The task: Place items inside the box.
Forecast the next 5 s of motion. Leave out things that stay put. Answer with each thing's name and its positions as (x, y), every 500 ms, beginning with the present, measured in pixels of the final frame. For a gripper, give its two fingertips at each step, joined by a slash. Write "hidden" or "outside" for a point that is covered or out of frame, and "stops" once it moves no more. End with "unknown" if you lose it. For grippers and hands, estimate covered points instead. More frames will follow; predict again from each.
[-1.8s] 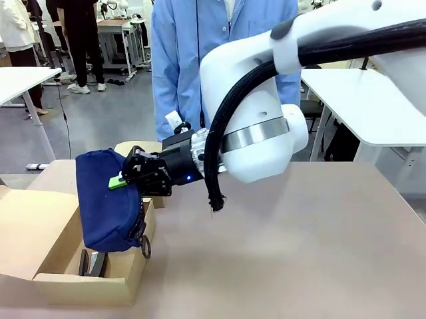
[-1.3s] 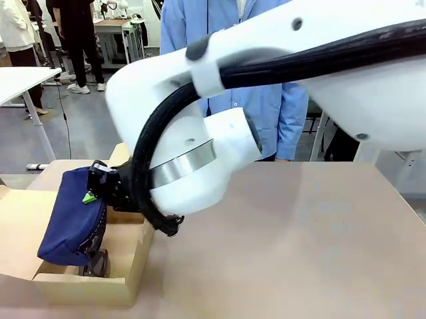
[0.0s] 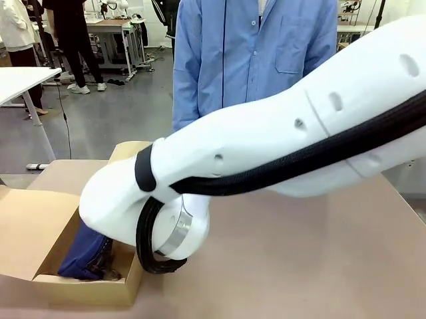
navy blue zippered pouch: (88, 245) (83, 243) (78, 242) (76, 240) (80, 239) (96, 236) (113, 234) stops
robot's right gripper: (103, 227)/(100, 225) (104, 227)/(101, 225) (101, 226)/(71, 209) (104, 226)/(73, 207) (105, 215)/(72, 189) (173, 174)/(151, 133) (232, 198)/(223, 155) (271, 196)/(267, 152) outside stops

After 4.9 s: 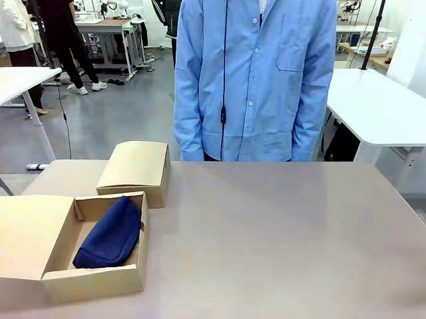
cardboard box with hinged lid: (73, 245) (73, 245) (73, 245) (73, 245) (73, 245) (73, 245) (73, 245) (73, 245) (74, 241) (75, 236) (82, 235)
robot's left gripper: outside outside outside outside outside outside outside outside outside/(10, 236) outside/(10, 209) outside/(20, 195)

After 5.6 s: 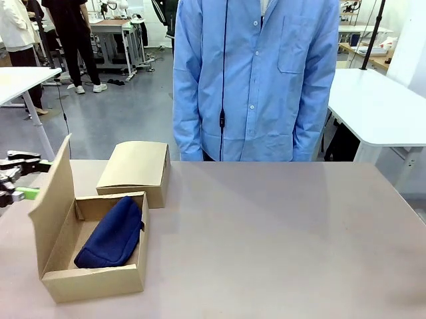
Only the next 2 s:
cardboard box with hinged lid: (89, 233) (93, 238) (96, 244) stops
robot's left gripper: (44, 198)/(62, 171) (92, 202)/(102, 179) (120, 227)/(128, 204) (120, 221)/(128, 197) (62, 178)/(81, 158)

